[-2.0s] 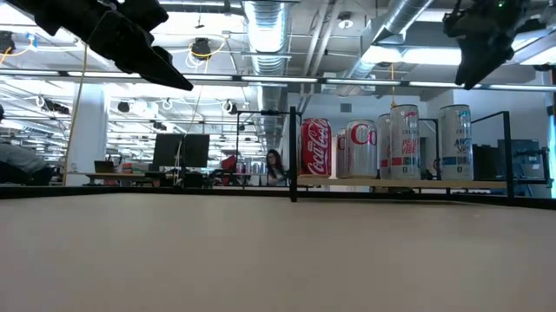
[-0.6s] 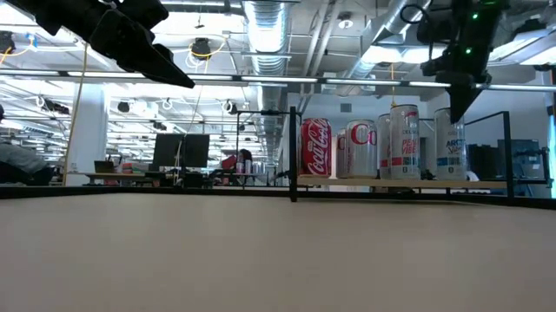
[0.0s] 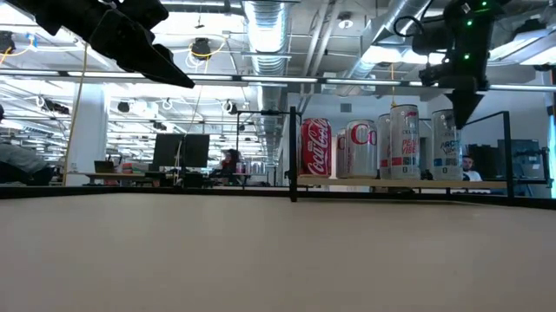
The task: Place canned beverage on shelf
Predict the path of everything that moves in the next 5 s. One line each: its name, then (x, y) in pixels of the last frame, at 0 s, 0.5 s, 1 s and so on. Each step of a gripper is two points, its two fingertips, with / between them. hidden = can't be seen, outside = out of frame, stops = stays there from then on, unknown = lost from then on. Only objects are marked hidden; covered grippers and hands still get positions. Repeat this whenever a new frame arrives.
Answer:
white and blue Celsius Arctic Vibe can: (447, 145) (447, 145) (447, 145) (442, 145) (435, 146) (428, 146) stops
robot's left gripper: (194, 85)/(184, 78) (195, 82)/(185, 76) (196, 80)/(186, 75) (198, 70)/(188, 65) (197, 72)/(187, 67) (195, 76)/(184, 71) (195, 76)/(184, 71) (194, 77)/(185, 70) (200, 67)/(195, 52) (197, 66)/(194, 38) (191, 96)/(177, 67)
robot's right gripper: (459, 130)/(459, 130) (463, 129)/(463, 129) (461, 124)/(462, 124) (457, 131)/(457, 131) (450, 134)/(450, 133) (446, 131)/(446, 131) (441, 137)/(441, 136) (445, 135)/(445, 135) (446, 107)/(447, 107) (387, 29)/(388, 30) (392, 6)/(392, 7)

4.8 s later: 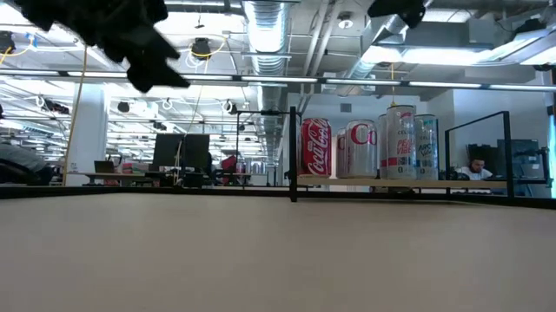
robot's left gripper: (190, 82)/(181, 55) (188, 99)/(162, 65) (169, 81)/(122, 31) (179, 85)/(144, 39) (181, 88)/(151, 42) (182, 88)/(152, 44) (181, 87)/(150, 44) (181, 88)/(149, 47) (179, 95)/(147, 56) (180, 92)/(148, 53) (182, 86)/(149, 47)
robot's right gripper: (369, 15)/(369, 17) outside outside outside outside outside outside outside outside outside outside

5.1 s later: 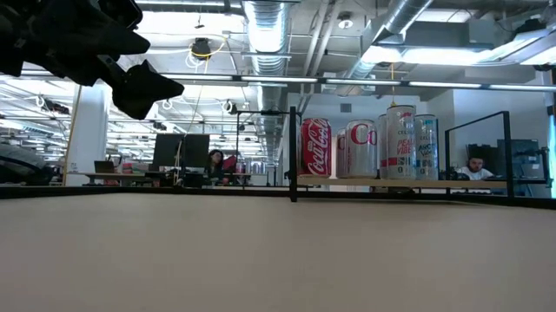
robot's right gripper: outside outside outside outside outside outside outside outside outside outside (481, 33)/(485, 60)

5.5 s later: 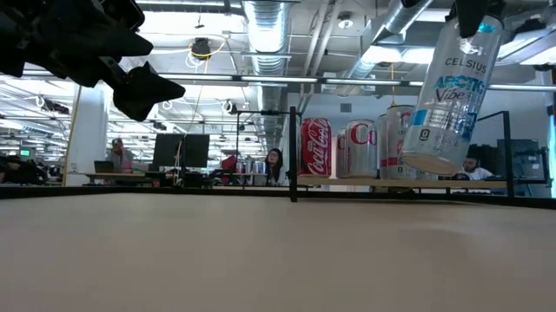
white and blue Celsius Arctic Vibe can: (453, 94) (451, 127) (457, 146) (459, 147) (460, 147) (460, 147) (460, 147) (455, 147) stops
robot's left gripper: (183, 89)/(152, 49) (183, 89)/(152, 49) (184, 88)/(153, 48) (184, 88)/(153, 48) (184, 88)/(153, 48) (184, 88)/(153, 48) (184, 88)/(153, 47) (184, 87)/(153, 48) (191, 76)/(162, 34) (197, 81)/(173, 41) (196, 87)/(171, 47)
robot's right gripper: (467, 41)/(472, 65) (459, 77)/(464, 88) (467, 102)/(464, 106) (465, 101)/(463, 105) (462, 102)/(461, 106) (463, 102)/(462, 105) (467, 100)/(463, 105) (467, 32)/(448, 63) outside outside/(505, 26) (523, 22)/(493, 57)

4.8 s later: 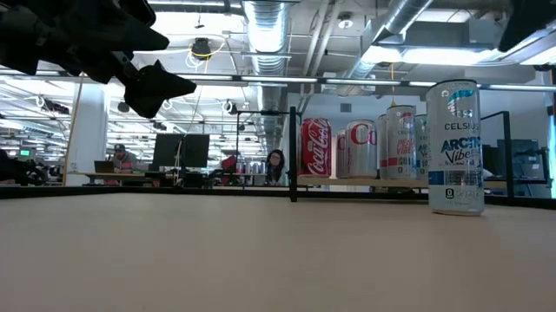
white and blue Celsius Arctic Vibe can: (454, 147) (454, 147) (454, 147) (454, 147) (454, 147) (454, 147) (454, 147) (454, 147) (456, 147) (456, 140) (455, 120)
robot's left gripper: (196, 85)/(170, 44) (197, 88)/(174, 49) (201, 84)/(181, 51) stops
robot's right gripper: (524, 20)/(506, 52) (499, 21)/(478, 62) (456, 53)/(446, 78) (451, 43)/(441, 73) (451, 43)/(440, 72) (442, 57)/(434, 78) (432, 71)/(430, 86) (434, 79)/(433, 92) (434, 94)/(435, 103) (439, 94)/(438, 105) (440, 68)/(442, 76)

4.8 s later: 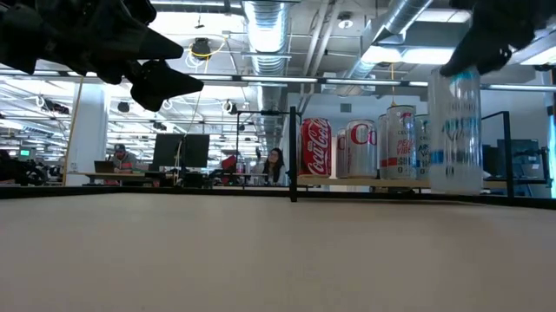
white and blue Celsius Arctic Vibe can: (455, 129) (454, 107) (450, 115) (447, 132) (446, 138) (445, 139) (444, 139) (447, 140) (452, 141) stops
robot's right gripper: (438, 82)/(438, 92) (447, 65)/(453, 68) (439, 76)/(446, 79) (430, 102)/(439, 106) (429, 109)/(438, 112) (430, 109)/(439, 112) (428, 108)/(438, 112) (431, 113)/(440, 115) (427, 113)/(440, 115) (427, 75)/(439, 83) (470, 68)/(473, 77)

